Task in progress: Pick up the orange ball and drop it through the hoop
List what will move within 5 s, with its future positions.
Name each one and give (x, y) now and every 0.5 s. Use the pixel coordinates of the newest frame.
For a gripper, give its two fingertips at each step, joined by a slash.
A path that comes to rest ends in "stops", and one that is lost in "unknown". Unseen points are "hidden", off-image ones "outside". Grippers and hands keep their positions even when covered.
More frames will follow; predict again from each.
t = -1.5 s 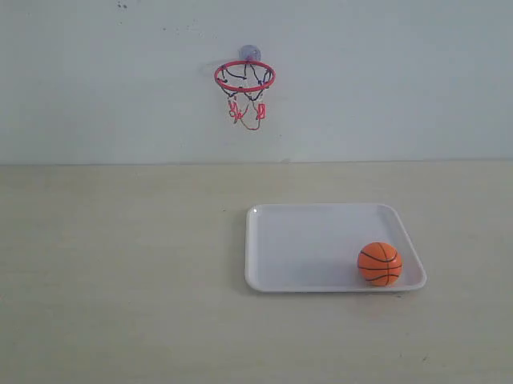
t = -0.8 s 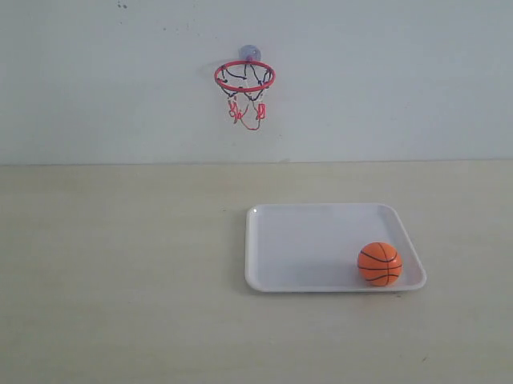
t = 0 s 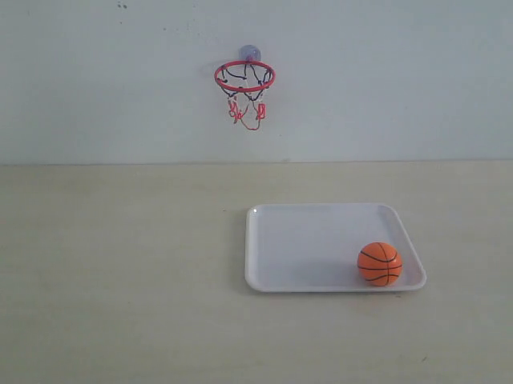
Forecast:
robot's right gripper: outside outside (510, 123)/(510, 123) (478, 70)/(479, 70) (465, 85)/(465, 85) (425, 189)/(434, 188) (366, 239)/(424, 244) (355, 254)/(398, 252) (358, 258)/(399, 256) (360, 260)/(396, 259) (357, 232)/(393, 230)

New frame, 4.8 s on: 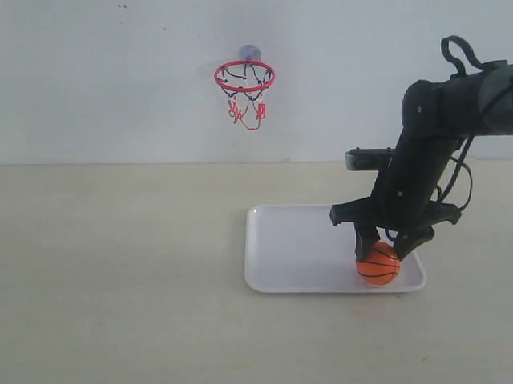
small orange basketball: (378, 263) (380, 245) (382, 226) (380, 207) (362, 187) (344, 167) (334, 114) (303, 74) (270, 51) (266, 49) (255, 53)
robot's right gripper: (360, 257)/(396, 256) (362, 203)/(397, 197) (371, 210)/(407, 203) (361, 203)/(396, 197) (343, 192)/(376, 188) (325, 157)/(357, 153) (314, 113)/(346, 115) (303, 69)/(333, 72) (252, 48)/(277, 46) (258, 53)/(283, 50) (246, 52)/(273, 51)

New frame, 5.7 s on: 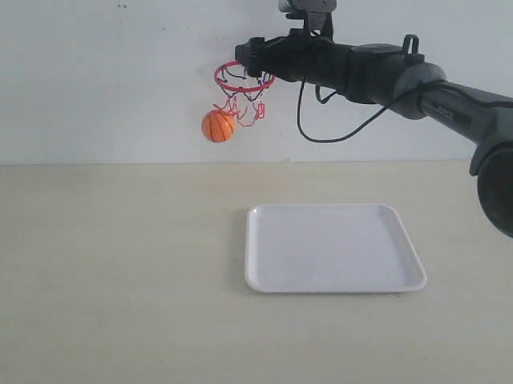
small orange basketball: (218, 126) (161, 165) (116, 166) (80, 162) (45, 175) (14, 189) (14, 196) (31, 193) (47, 189) (37, 196) (20, 202)
robot's right gripper: (239, 51)/(279, 51) (278, 79)/(278, 79) (313, 139)/(313, 139) (371, 231)/(371, 231) (380, 236)/(380, 236) outside outside outside stops

